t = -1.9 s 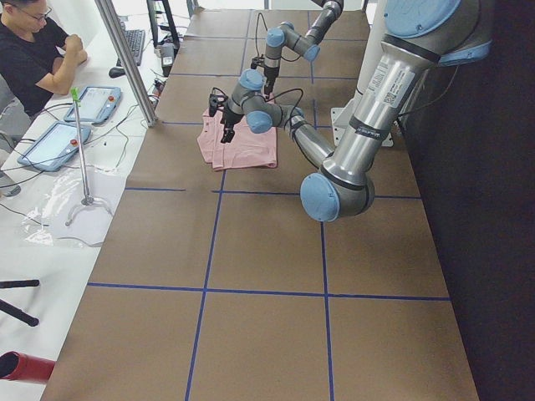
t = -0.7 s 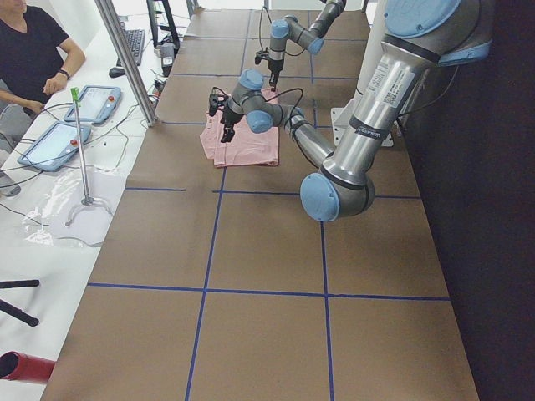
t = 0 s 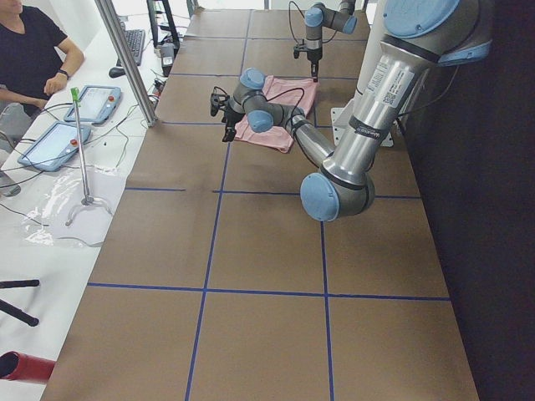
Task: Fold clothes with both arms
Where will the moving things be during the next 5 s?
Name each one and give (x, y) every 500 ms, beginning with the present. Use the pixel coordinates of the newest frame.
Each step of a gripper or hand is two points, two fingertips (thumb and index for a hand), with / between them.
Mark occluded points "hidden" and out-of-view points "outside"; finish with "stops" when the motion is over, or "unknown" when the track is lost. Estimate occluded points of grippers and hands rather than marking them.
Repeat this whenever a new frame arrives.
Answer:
hand on the left: (45, 104)/(50, 107) (41, 108)/(44, 112) (37, 113)/(39, 118) (36, 113)/(38, 118) (38, 110)/(43, 113) (39, 109)/(44, 111) (39, 109)/(44, 111) (38, 109)/(43, 111) (37, 109)/(42, 112) (36, 110)/(40, 113) (36, 112)/(37, 116)
robot's left gripper: (224, 141)/(224, 124) (229, 141)/(228, 124) (252, 138)/(248, 121) (288, 141)/(279, 128) (295, 145)/(286, 133) (296, 147)/(287, 135) (294, 150)/(286, 139) (293, 149)/(287, 141) (290, 144)/(290, 143) (282, 142)/(282, 142) (262, 144)/(262, 144)
robot's right gripper: (316, 83)/(316, 82) (336, 86)/(336, 82) (314, 82)/(316, 75) (293, 70)/(297, 67) (290, 69)/(294, 66) stops

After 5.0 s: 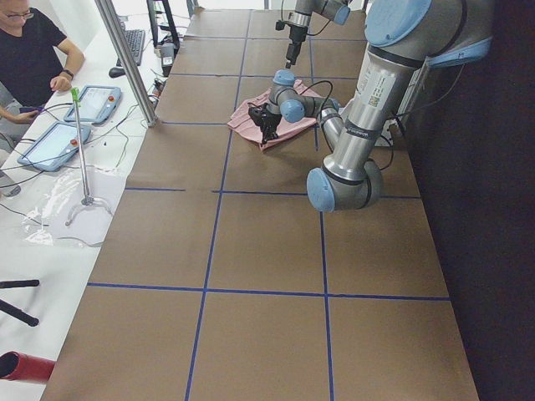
pink shirt: (275, 112) (263, 118) (251, 123) (242, 128) stops
hand on the left: (36, 113)/(37, 117) (38, 107)/(40, 111) (40, 101)/(44, 105) (43, 97)/(47, 101) (46, 99)/(49, 103) (49, 100)/(51, 105) (48, 101)/(49, 106) (47, 101)/(45, 108) (46, 102)/(41, 109) (48, 100)/(42, 109) (52, 96)/(49, 103)
hand on the right: (52, 82)/(53, 89) (59, 77)/(61, 83) (66, 73)/(70, 76) (73, 67)/(78, 68) (79, 58)/(84, 58) (85, 48)/(91, 47) (87, 46)/(93, 45) (87, 46)/(93, 45) (88, 46)/(94, 45) (87, 48)/(92, 47) (85, 50)/(90, 48)
robot's left gripper: (264, 144)/(264, 144) (230, 140)/(230, 140) (202, 133)/(202, 133) (190, 135)/(190, 134) (190, 132)/(189, 120) (217, 143)/(212, 125) (257, 145)/(247, 131) (282, 151)/(270, 140) (293, 153)/(281, 142) (298, 154)/(286, 143) (299, 156)/(287, 146)

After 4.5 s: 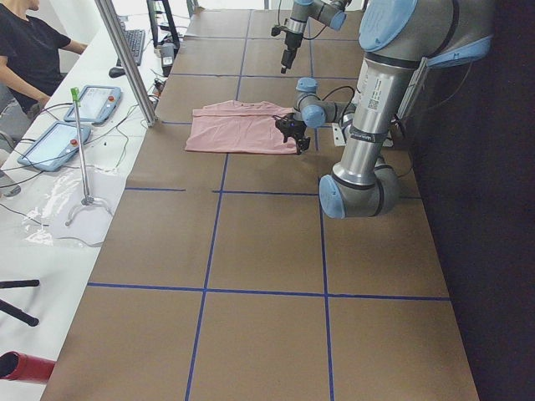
hand on the left: (48, 100)/(42, 109) (52, 96)/(50, 102) (57, 91)/(58, 96) (62, 86)/(67, 90) (64, 73)/(70, 76) (67, 60)/(74, 62) (69, 56)/(76, 58) (70, 61)/(76, 63) (71, 66)/(76, 68) (70, 70)/(75, 71) (66, 77)/(72, 79)
hand on the right: (87, 48)/(92, 47) (85, 50)/(90, 48) (83, 52)/(88, 50) (81, 54)/(86, 52) (77, 54)/(83, 52) (74, 54)/(80, 52) (73, 55)/(79, 53) (74, 56)/(80, 54) (76, 57)/(82, 55) (77, 56)/(84, 54) (79, 54)/(86, 52)
robot's left gripper: (299, 154)/(286, 144) (299, 156)/(287, 146) (298, 155)/(289, 148) (297, 151)/(294, 149) (296, 143)/(296, 143) stops
robot's right gripper: (283, 74)/(288, 70) (283, 74)/(288, 70) (283, 74)/(288, 69) (283, 73)/(288, 69) (283, 73)/(288, 69) (284, 89)/(291, 84) (281, 106)/(289, 99) (279, 113)/(287, 105) (279, 114)/(287, 105) (279, 113)/(287, 106) (282, 112)/(284, 110)

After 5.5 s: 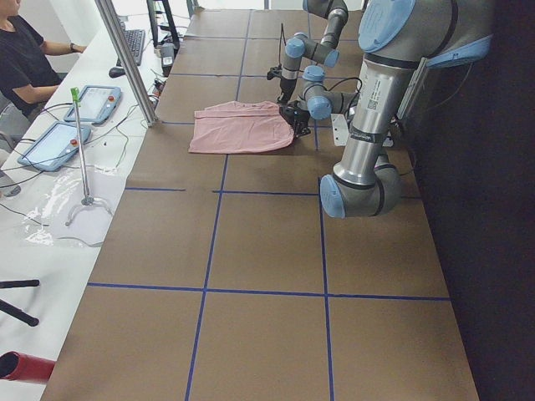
pink shirt: (243, 129) (251, 128) (258, 127) (256, 129) (254, 131) (248, 132) (242, 133) (232, 131) stops
hand on the left: (61, 87)/(67, 89) (58, 91)/(64, 94) (56, 94)/(61, 98) (55, 95)/(60, 98) (54, 94)/(59, 97) (54, 85)/(60, 89) (55, 70)/(62, 72) (57, 29)/(64, 25) (68, 40)/(76, 36) (81, 59)/(89, 57) (86, 66)/(94, 64)
hand on the right: (82, 51)/(88, 49) (82, 51)/(88, 49) (82, 52)/(88, 49) (80, 54)/(86, 51) (78, 55)/(84, 53) (78, 56)/(84, 53) (75, 57)/(82, 54) (69, 55)/(72, 59) (74, 57)/(78, 63) (82, 59)/(86, 66) (85, 60)/(90, 67)
robot's left gripper: (295, 140)/(295, 139) (298, 138)/(297, 138) (312, 132)/(312, 132) (312, 130)/(312, 129) (292, 132)/(292, 132) (273, 131)/(273, 131) (223, 140)/(223, 139) (199, 156)/(196, 144) (200, 153)/(196, 135) (180, 166)/(182, 146) (169, 205)/(179, 183)
robot's right gripper: (283, 111)/(283, 111) (286, 106)/(286, 106) (296, 99)/(296, 99) (296, 98)/(296, 97) (280, 100)/(280, 100) (266, 101)/(266, 101) (222, 108)/(222, 107) (200, 100)/(205, 97) (193, 89)/(203, 83) (195, 61)/(200, 53) (216, 26)/(216, 18)

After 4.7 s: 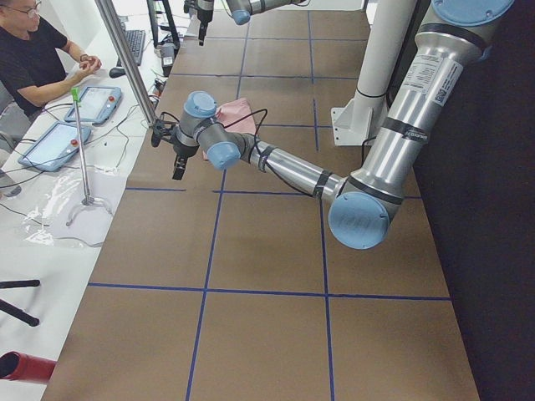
robot's left gripper: (175, 177)/(180, 156) (169, 221)/(182, 199) (182, 261)/(201, 237) (199, 284)/(217, 258) (214, 292)/(229, 265) (223, 290)/(234, 262) (225, 292)/(236, 264) (226, 292)/(237, 264) (227, 292)/(237, 264) (232, 290)/(238, 261) (232, 289)/(238, 260)
robot's right gripper: (201, 48)/(204, 39) (226, 16)/(225, 9) outside outside outside (266, 1)/outside (265, 5)/outside (263, 8)/(263, 2) stops

